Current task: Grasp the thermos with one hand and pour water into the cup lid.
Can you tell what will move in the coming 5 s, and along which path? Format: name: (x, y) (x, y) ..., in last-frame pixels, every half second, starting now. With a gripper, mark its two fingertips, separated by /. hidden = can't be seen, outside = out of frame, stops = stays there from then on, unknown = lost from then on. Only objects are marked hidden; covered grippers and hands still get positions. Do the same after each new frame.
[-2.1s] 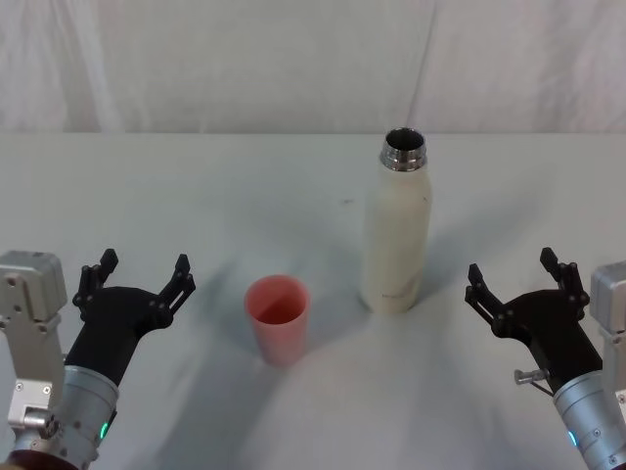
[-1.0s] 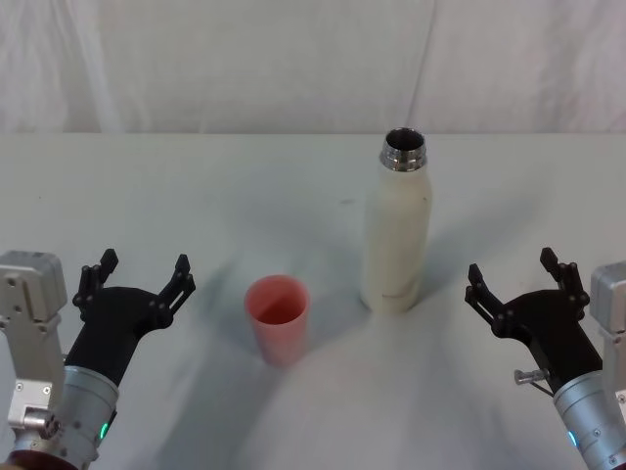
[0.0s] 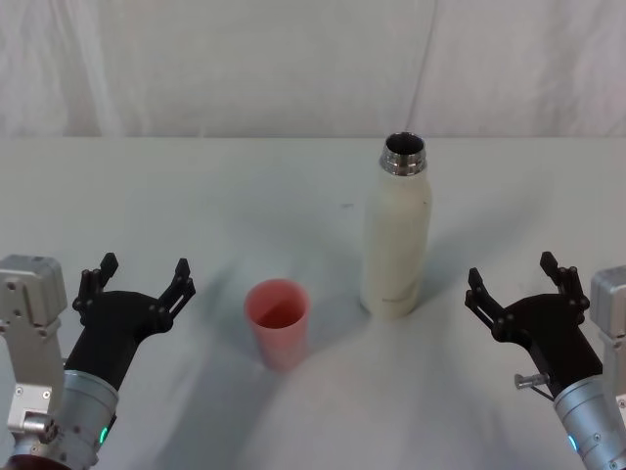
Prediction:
robot's right gripper: (472, 264)/(540, 250) (458, 261)/(525, 245) (414, 252)/(478, 231) (388, 247)/(451, 224) (370, 244)/(432, 219) (365, 238)/(426, 215) (363, 235)/(424, 212) (362, 227)/(421, 207) (358, 225)/(416, 205) (354, 225)/(412, 206) (358, 217)/(414, 198)

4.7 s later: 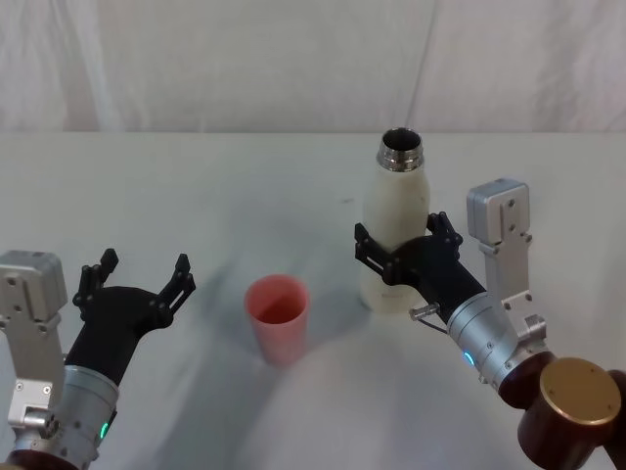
white thermos bottle: (394, 225) (401, 209) (403, 204) (405, 200) (406, 199) (407, 202) (411, 206) (401, 215) (395, 229) (389, 243) (387, 242)
robot's right gripper: (355, 224)/(411, 206) (360, 207)/(418, 188) (365, 197)/(424, 177) (365, 198)/(423, 178) (364, 198)/(423, 178) (365, 199)/(424, 179) (370, 212)/(431, 178) (363, 233)/(417, 187) (351, 258)/(392, 205) (353, 266)/(385, 213) (354, 265)/(379, 212)

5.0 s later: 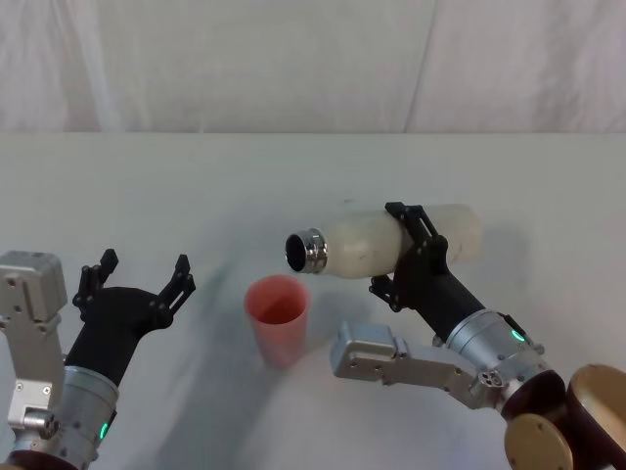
white thermos bottle: (387, 242) (389, 240) (389, 233) (389, 227) (389, 220) stops
robot's right gripper: (354, 265)/(379, 212) (358, 262)/(377, 210) (357, 261)/(370, 210) (358, 252)/(369, 202) (358, 247)/(369, 196) (358, 243)/(370, 192) stops

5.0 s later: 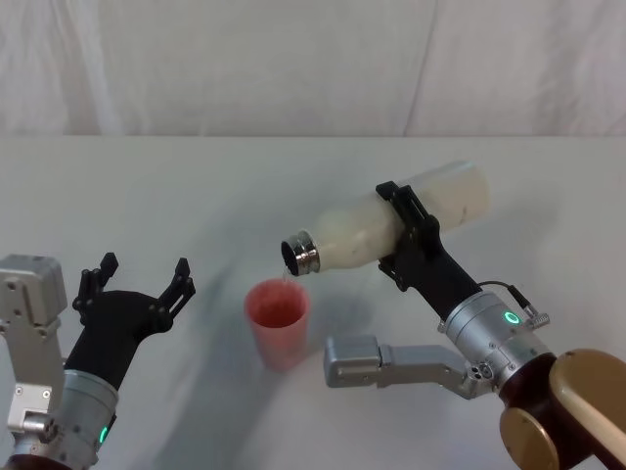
white thermos bottle: (389, 218) (392, 215) (396, 212) (402, 206) (406, 203) (407, 202) (408, 198) (411, 191) (420, 184) (417, 193) (411, 206)
robot's right gripper: (360, 242)/(370, 192) (357, 233)/(384, 179) (358, 234)/(394, 180) (366, 228)/(405, 175) (367, 224)/(406, 170) (369, 221)/(409, 168) (368, 215)/(416, 161) (371, 206)/(427, 154) (377, 196)/(439, 156) (370, 206)/(431, 173) (368, 214)/(425, 190)

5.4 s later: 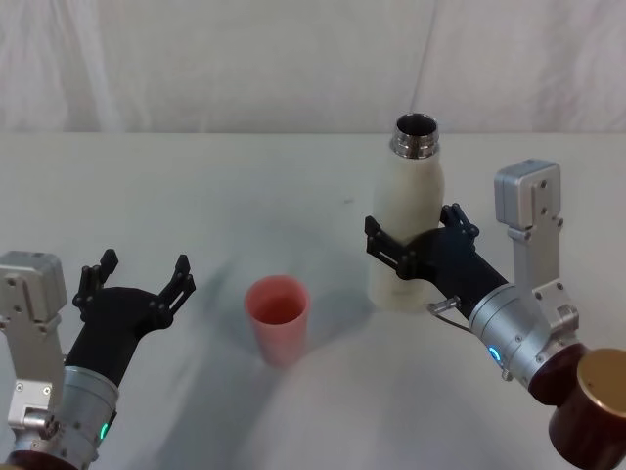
white thermos bottle: (407, 216) (404, 221) (403, 222) (400, 222) (397, 222) (394, 222) (395, 222) (403, 223) stops
robot's right gripper: (366, 216)/(422, 197) (365, 217)/(421, 197) (364, 217)/(419, 198) (361, 216)/(416, 198) (357, 219)/(412, 201) (355, 223)/(411, 203) (359, 225)/(417, 205) (382, 238)/(440, 219) (410, 248)/(471, 228) (426, 251)/(490, 231) (447, 262)/(513, 244)

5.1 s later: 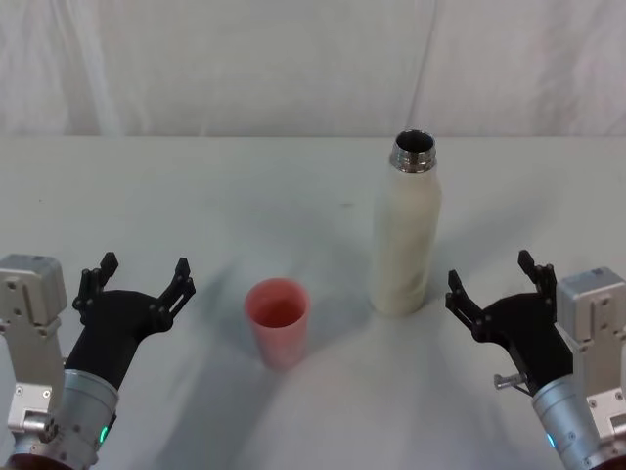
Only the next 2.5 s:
robot's right gripper: (450, 266)/(517, 249) (460, 276)/(526, 260) stops

